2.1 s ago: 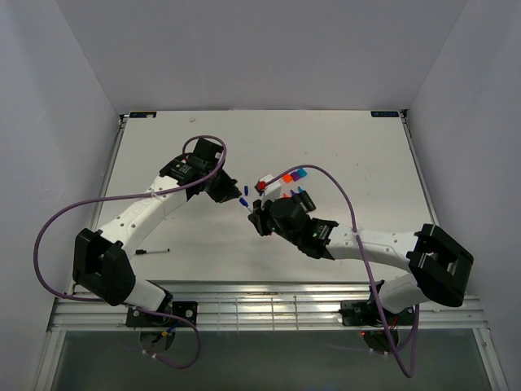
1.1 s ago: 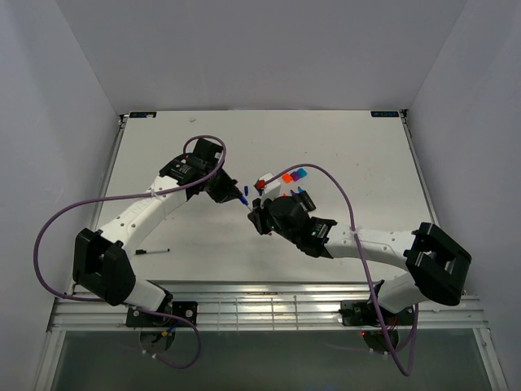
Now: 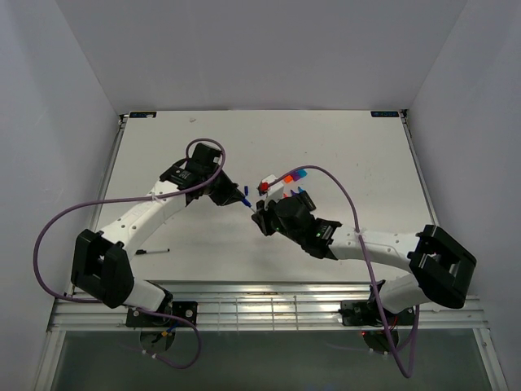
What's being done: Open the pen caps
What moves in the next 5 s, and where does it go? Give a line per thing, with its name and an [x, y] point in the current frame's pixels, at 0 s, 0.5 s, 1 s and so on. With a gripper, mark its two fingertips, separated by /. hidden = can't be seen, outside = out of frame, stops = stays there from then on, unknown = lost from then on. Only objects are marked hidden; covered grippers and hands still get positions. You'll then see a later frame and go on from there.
blue pen cap: [246, 202] [247, 198] [247, 197] [247, 197] [243, 197] [240, 197] [238, 193] [236, 186] [224, 181] [212, 175] [216, 199]
thin white pen with blue end: [256, 214] [258, 210] [258, 210] [257, 210] [254, 209] [251, 209] [248, 206] [249, 206] [245, 221] [241, 237] [247, 232]
robot's left gripper: [243, 198]/[244, 197] [239, 200]/[246, 193] [238, 201]/[247, 191] [238, 201]/[247, 191] [240, 202]/[249, 192] [241, 197]/[244, 193] [237, 193]/[239, 191] [241, 180]/[243, 179] [236, 186]/[238, 184] [217, 175]/[218, 173] [213, 196]/[215, 194]
robot's right gripper: [253, 214]/[254, 214] [254, 211]/[255, 210] [253, 211]/[254, 211] [252, 211]/[254, 210] [248, 209]/[249, 208] [245, 209]/[247, 208] [241, 208]/[243, 207] [241, 205]/[242, 204] [245, 202]/[247, 201] [238, 233]/[239, 232] [243, 233]/[244, 232]

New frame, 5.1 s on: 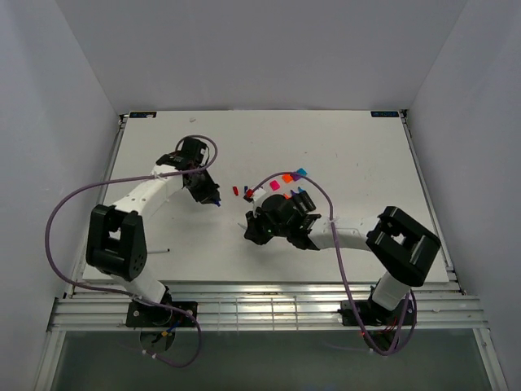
blue pen cap: [217, 202] [226, 200] stops
thin white pen with black end: [156, 251] [156, 251] [156, 251] [156, 251] [156, 251] [156, 251] [157, 250] [158, 247] [165, 235] [191, 207] [226, 205]
robot's left gripper: [216, 200]/[218, 199] [225, 199]/[227, 198] [225, 202]/[230, 200] [224, 203]/[233, 198] [203, 190]/[217, 181] [150, 237]/[158, 223] [150, 255]/[156, 242] [154, 251]/[156, 245] [156, 246]/[157, 245] [191, 200]/[192, 199] [227, 200]/[228, 200]
robot's right gripper: [245, 235]/[246, 234] [248, 227]/[249, 226] [249, 226]/[254, 222] [248, 228]/[256, 222] [243, 229]/[254, 220] [244, 251]/[253, 239] [249, 258]/[256, 245] [248, 257]/[256, 244] [249, 249]/[259, 237] [253, 216]/[265, 207] [236, 228]/[246, 219]

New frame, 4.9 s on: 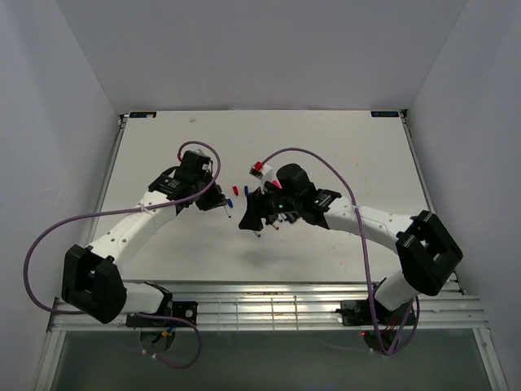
black pen cap: hidden hidden hidden hidden [230, 190] [236, 191] [230, 197] [229, 195] hidden hidden [206, 188]
thin white pen with black end: [225, 205] [232, 205] [233, 205] [235, 204] [239, 204] [244, 207] [238, 212] [238, 210] hidden hidden [228, 226]
robot's left gripper: [224, 202]/[225, 201] [233, 202]/[234, 201] [236, 202]/[237, 201] [237, 200]/[238, 200] [238, 201]/[239, 201] [225, 206]/[236, 199] [224, 200]/[236, 194] [232, 198]/[236, 196] [234, 197]/[236, 196] [232, 198]/[234, 196] [202, 177]/[204, 175]
robot's right gripper: [239, 226]/[248, 217] [232, 220]/[240, 213] [231, 218]/[237, 214] [232, 212]/[237, 210] [236, 207]/[237, 206] [240, 211]/[241, 210] [236, 218]/[237, 218] [236, 216]/[237, 215] [238, 215]/[239, 214] [242, 214]/[243, 213] [221, 238]/[222, 237]

